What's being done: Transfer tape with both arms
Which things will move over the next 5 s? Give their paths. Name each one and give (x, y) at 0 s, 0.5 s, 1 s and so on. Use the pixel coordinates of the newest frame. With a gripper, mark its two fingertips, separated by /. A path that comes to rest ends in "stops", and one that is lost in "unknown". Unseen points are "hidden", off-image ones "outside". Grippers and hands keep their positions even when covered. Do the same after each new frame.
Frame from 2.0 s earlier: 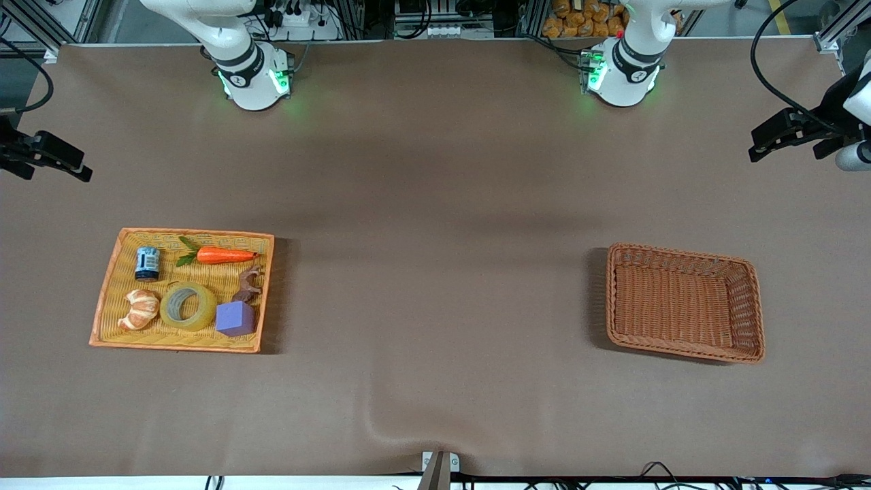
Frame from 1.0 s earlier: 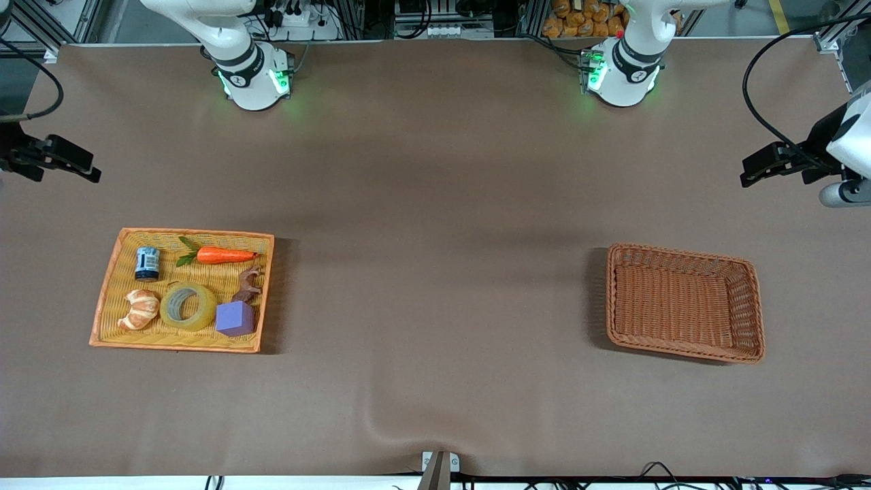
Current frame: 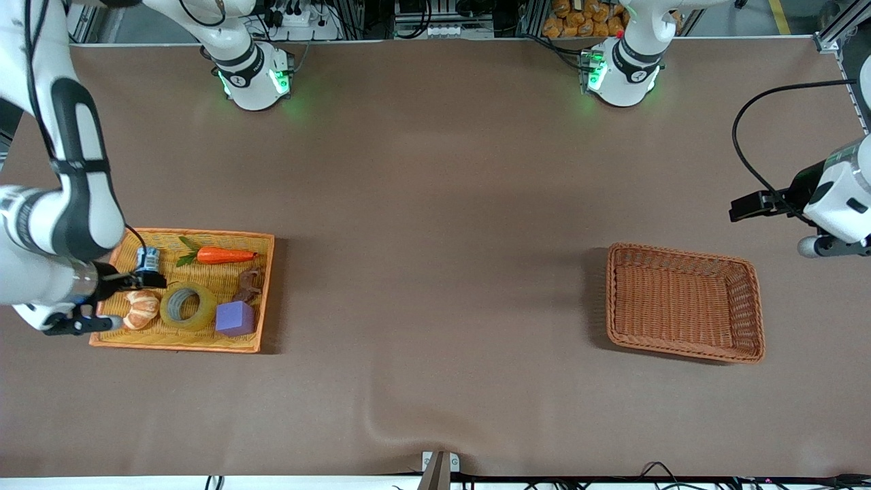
yellow tape roll: (189, 308) (189, 308) (189, 308) (186, 304) (177, 295) (270, 296) (375, 288) (418, 283) stops
robot's left gripper: (733, 217)/(785, 212) (725, 222)/(776, 218) (720, 228)/(771, 224) (692, 240)/(742, 237) (584, 254)/(630, 243) (524, 259)/(565, 245) (524, 264)/(565, 250) (526, 266)/(568, 251) (491, 282)/(530, 269) (424, 290)/(459, 280) (413, 289)/(445, 281)
robot's right gripper: (124, 288)/(163, 285) (147, 301)/(183, 307) (165, 289)/(190, 294) (167, 294)/(176, 295) (134, 291)/(143, 291) (240, 295)/(249, 295) (373, 277)/(382, 278) (374, 283)/(397, 288) (210, 287)/(250, 291) (103, 230)/(149, 229) (60, 175)/(112, 175)

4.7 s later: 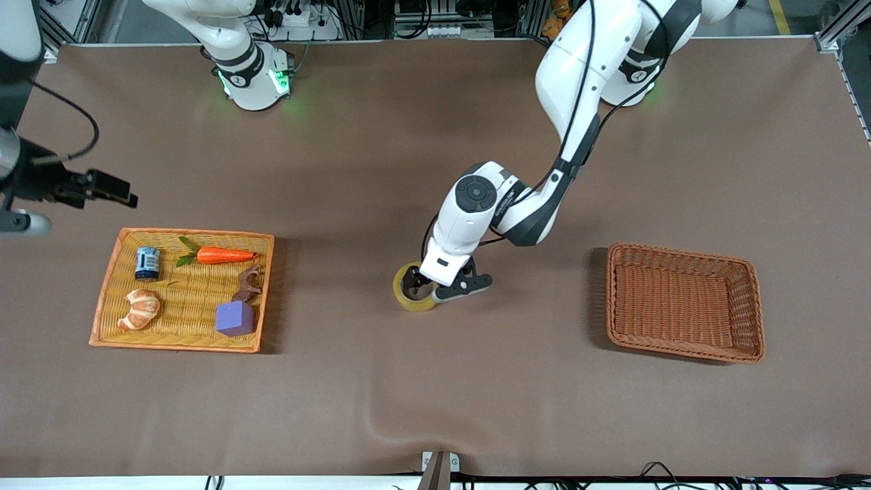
yellow tape roll: (418, 286) (417, 287) (440, 300) (554, 317) (684, 310) (701, 311) (688, 314) (675, 310) stops
robot's left gripper: (414, 290)/(448, 281) (419, 290)/(441, 284) (444, 298)/(453, 295) (569, 313)/(579, 309) (703, 310)/(713, 309) (730, 315)/(740, 315) (699, 317)/(709, 317) (691, 317)/(712, 318) (724, 302)/(770, 305) (762, 239)/(816, 239) (746, 192)/(802, 190)
robot's right gripper: (85, 201)/(134, 201) (42, 172)/(95, 171) (40, 171)/(92, 172) (35, 170)/(89, 173) (35, 170)/(89, 173) (43, 172)/(98, 174) (45, 172)/(100, 174) (36, 171)/(90, 174) stops

